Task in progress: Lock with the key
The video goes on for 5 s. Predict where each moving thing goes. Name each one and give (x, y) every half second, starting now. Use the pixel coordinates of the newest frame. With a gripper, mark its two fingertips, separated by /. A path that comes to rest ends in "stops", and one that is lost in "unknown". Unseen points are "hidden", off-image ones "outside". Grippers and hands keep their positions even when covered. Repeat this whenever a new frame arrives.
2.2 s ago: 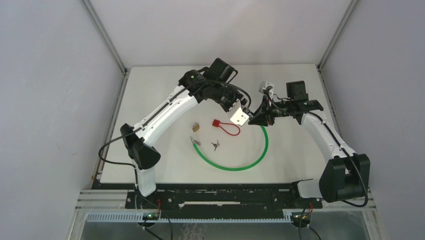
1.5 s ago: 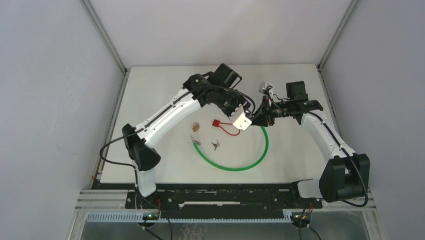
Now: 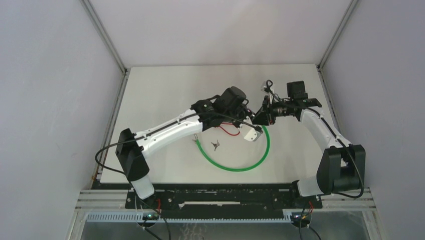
green cable lock: (238, 146) (239, 146) (241, 144) (246, 137) (248, 137) (248, 137) (248, 137) (248, 135) (247, 132) (252, 131) (254, 131)
small silver lock key: hidden hidden (250, 105) (257, 97) (260, 97) (260, 97) (260, 97) (257, 98) (248, 101) stops
left gripper: (250, 111)/(248, 113) (243, 108)/(238, 120) (229, 111)/(223, 128) (203, 122)/(197, 140) (208, 124)/(206, 137) (214, 129)/(212, 138) (215, 133)/(212, 139) (217, 131)/(213, 134) (223, 121)/(217, 124) (232, 123)/(226, 124) (239, 120)/(233, 120)
right gripper: (254, 119)/(252, 123) (254, 119)/(251, 123) (257, 116)/(253, 121) (263, 110)/(259, 114) (265, 110)/(262, 114) (265, 111)/(262, 115) (265, 111)/(262, 115) (263, 111)/(259, 115) (256, 112)/(253, 117) stops

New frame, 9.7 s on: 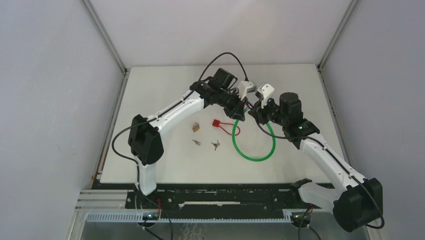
green cable lock: (254, 130) (251, 130) (247, 131) (244, 135) (245, 137) (244, 134) stops
left gripper: (242, 120)/(235, 119) (239, 121)/(232, 121) (234, 123)/(227, 123) (231, 127)/(224, 130) (231, 130)/(224, 133) (228, 129)/(222, 133) (225, 128)/(219, 132) (225, 129)/(219, 134) (226, 129)/(218, 136) (228, 127)/(218, 138) (226, 115)/(223, 126)
right gripper: (252, 108)/(248, 113) (251, 110)/(247, 115) (247, 113)/(243, 117) (244, 118)/(240, 122) stops

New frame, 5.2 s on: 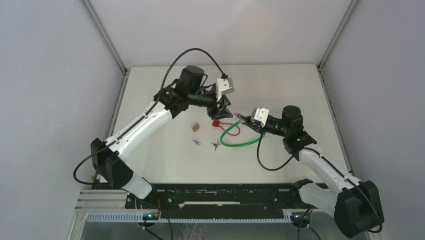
left gripper: (230, 105)/(232, 117) (235, 111)/(235, 117) (238, 114)/(237, 116) (238, 114)/(238, 116) (231, 109)/(231, 118) (226, 104)/(226, 120) (233, 107)/(230, 121) (240, 111)/(234, 122) (244, 115)/(239, 122) (246, 117)/(241, 122) (247, 117)/(242, 122)

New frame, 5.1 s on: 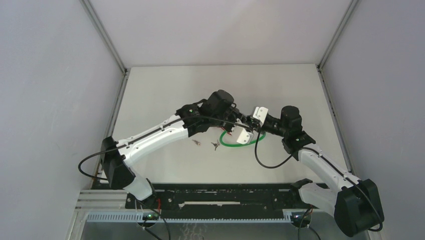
left gripper: (247, 117)/(242, 122) (245, 114)/(240, 123) (243, 113)/(238, 124) (240, 112)/(236, 123) (234, 102)/(235, 119) (238, 111)/(237, 115) (238, 111)/(237, 114) (239, 111)/(238, 113) (240, 110)/(239, 112) (240, 111)/(239, 114) (234, 115)/(231, 123)

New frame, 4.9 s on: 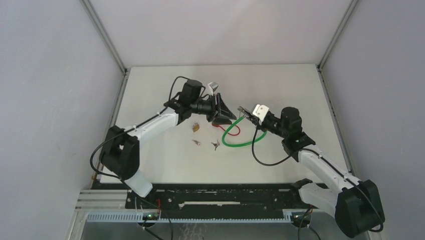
left gripper: (236, 117)/(232, 123) (223, 104)/(228, 116) (234, 108)/(230, 120) (243, 113)/(238, 122) (246, 117)/(241, 123) (233, 108)/(229, 126) (234, 123)/(231, 134) (239, 126)/(236, 131) (239, 126)/(236, 130) (238, 124)/(235, 128) (236, 121)/(232, 125)
right gripper: (249, 114)/(246, 119) (248, 116)/(245, 121) (248, 118)/(244, 123) (248, 118)/(245, 123) (248, 118)/(245, 123) (248, 117)/(244, 122) (248, 117)/(245, 122) (251, 116)/(247, 121) (251, 117)/(248, 122) (250, 117)/(247, 123) (251, 118)/(246, 129)

